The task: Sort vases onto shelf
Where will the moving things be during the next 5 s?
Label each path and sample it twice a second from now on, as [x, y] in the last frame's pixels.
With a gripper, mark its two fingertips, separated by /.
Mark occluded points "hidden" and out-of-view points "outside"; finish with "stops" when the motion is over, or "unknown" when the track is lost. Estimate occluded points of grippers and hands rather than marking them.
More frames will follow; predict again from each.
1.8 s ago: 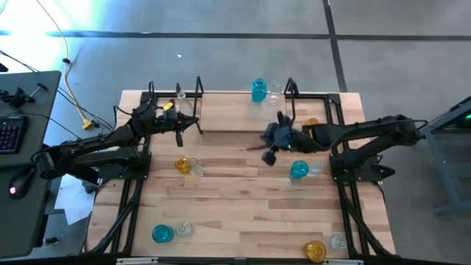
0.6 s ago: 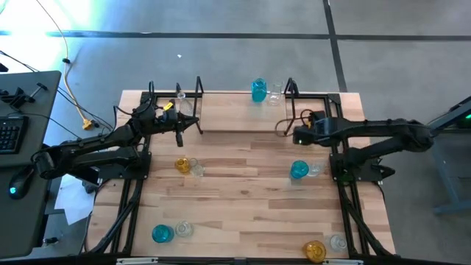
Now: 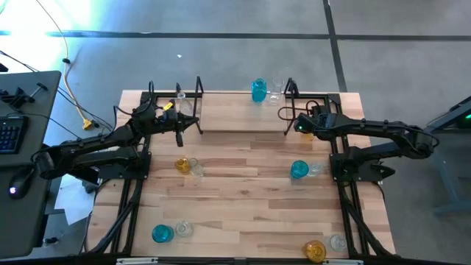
amber glass vase: [310, 128] hidden hidden hidden hidden hidden [240, 106] [241, 105] [242, 103] stops
robot's right gripper: [309, 120]/[318, 120] [311, 120]/[316, 120] [322, 100]/[328, 100] [285, 81]/[291, 78] [240, 91]/[245, 87] [232, 94]/[237, 91] [237, 97]/[241, 93] [236, 96]/[244, 90] [234, 107]/[238, 102] [242, 114]/[242, 114] [240, 108]/[240, 108]

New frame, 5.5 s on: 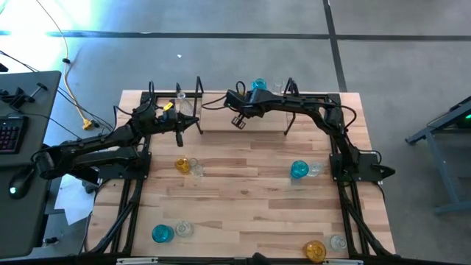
robot's left gripper: [199, 119]/[199, 119] [199, 119]/[199, 119] [199, 119]/[199, 119] [199, 119]/[199, 119] [199, 121]/[199, 121] [196, 115]/[196, 115] [195, 110]/[195, 110] [194, 110]/[194, 110] [194, 110]/[194, 110] [187, 103]/[187, 103] [176, 99]/[180, 102]
robot's right gripper: [246, 109]/[246, 109] [243, 104]/[243, 104] [242, 101]/[242, 101] [239, 100]/[239, 100] [219, 112]/[219, 112] [237, 113]/[237, 113] [241, 103]/[241, 103] [240, 100]/[240, 100] [240, 98]/[240, 98] [235, 110]/[235, 110] [247, 123]/[247, 123]

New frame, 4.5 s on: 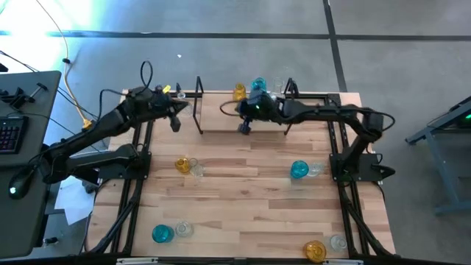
tall clear glass vase: [185, 104] [185, 104] [185, 104] [185, 104] [185, 104] [185, 104] [185, 104] [184, 102] [183, 102] [177, 94] [185, 75]
robot's left gripper: [187, 103]/[187, 103] [176, 99]/[180, 102] [176, 99]/[184, 104] [178, 98]/[186, 103] [181, 97]/[189, 102] [181, 94]/[189, 99] [174, 95]/[183, 100] [178, 93]/[186, 98] [182, 94]/[185, 96] [172, 87]/[175, 89] [180, 64]/[183, 67]
robot's right gripper: [235, 110]/[235, 110] [247, 123]/[247, 123] [254, 130]/[254, 130] stops

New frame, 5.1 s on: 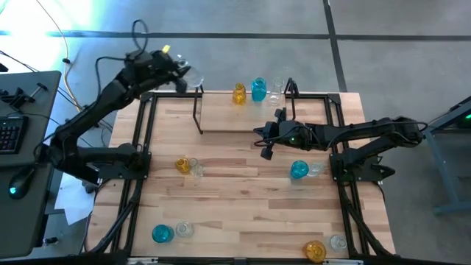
tall clear glass vase: [188, 72] [218, 84] [218, 89] [218, 93] [218, 93] [219, 93] [219, 93] [219, 91] [218, 91] [222, 96] [224, 99]
robot's left gripper: [187, 63]/[190, 66] [218, 74]/[220, 76] [221, 79]/[224, 82] [219, 83]/[222, 85] [220, 81]/[223, 84] [221, 82]/[224, 84] [220, 81]/[224, 85] [217, 76]/[223, 81] [220, 78]/[224, 81] [226, 84]/[229, 88] [225, 91]/[228, 94]

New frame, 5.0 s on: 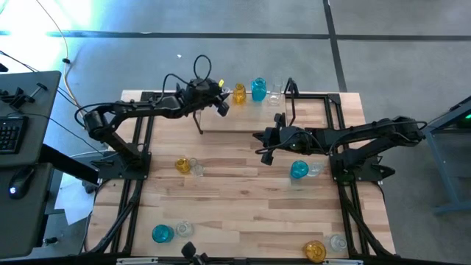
robot's left gripper: [225, 91]/[228, 94] [224, 91]/[228, 96] [219, 87]/[225, 94] [232, 110]/[234, 114] [235, 105]/[235, 105] [228, 97]/[228, 97] [224, 93]/[224, 93] [225, 93]/[225, 93] [222, 92]/[222, 92] [225, 105]/[225, 105] [213, 124]/[213, 124]

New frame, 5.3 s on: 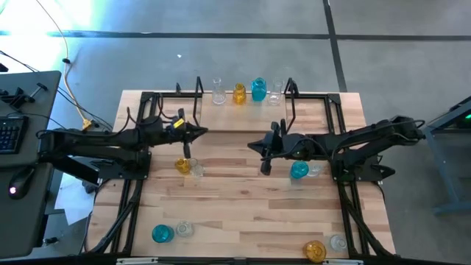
small clear glass vase: [196, 168] [196, 168] [196, 168] [197, 163] [198, 158] [199, 152] [206, 130] [213, 108] [216, 104] stops
robot's left gripper: [208, 130]/[208, 130] [204, 131]/[204, 131] [200, 124]/[200, 124] [200, 123]/[200, 123] [199, 122]/[199, 122] [193, 115]/[193, 115] [187, 114]/[187, 114] stops
robot's right gripper: [248, 145]/[248, 145] [230, 157]/[233, 148] [198, 167]/[204, 154] [190, 167]/[195, 155] [189, 167]/[192, 160] [195, 149]/[197, 146] [205, 108]/[207, 105] [209, 101]/[212, 99] [211, 98]/[214, 96] [211, 98]/[217, 94] [211, 96]/[217, 91]

